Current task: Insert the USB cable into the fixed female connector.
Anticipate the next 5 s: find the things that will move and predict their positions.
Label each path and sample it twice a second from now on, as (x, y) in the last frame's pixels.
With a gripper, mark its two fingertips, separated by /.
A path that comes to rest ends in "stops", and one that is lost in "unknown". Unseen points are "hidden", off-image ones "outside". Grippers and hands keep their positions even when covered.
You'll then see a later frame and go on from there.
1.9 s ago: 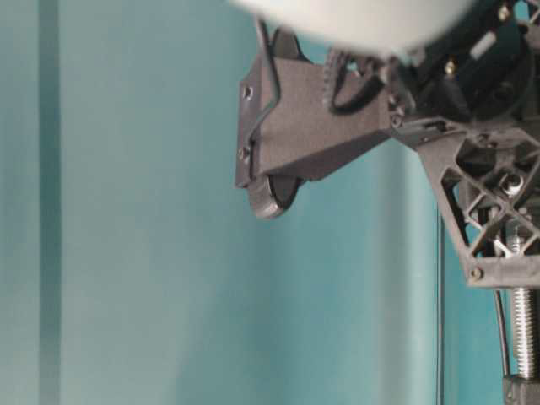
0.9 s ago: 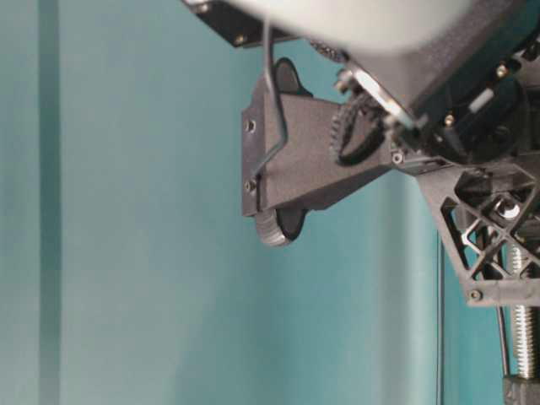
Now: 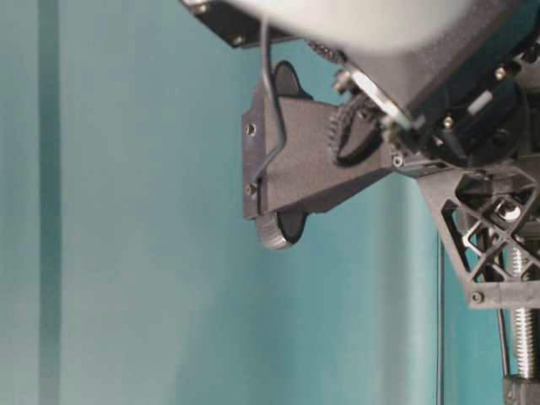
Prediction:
right gripper: (535, 181)/(535, 165) (535, 181)/(535, 165) (535, 195)/(535, 153) (534, 199)/(535, 137) (530, 159)/(536, 106) (522, 88)/(534, 65) outside outside outside outside outside

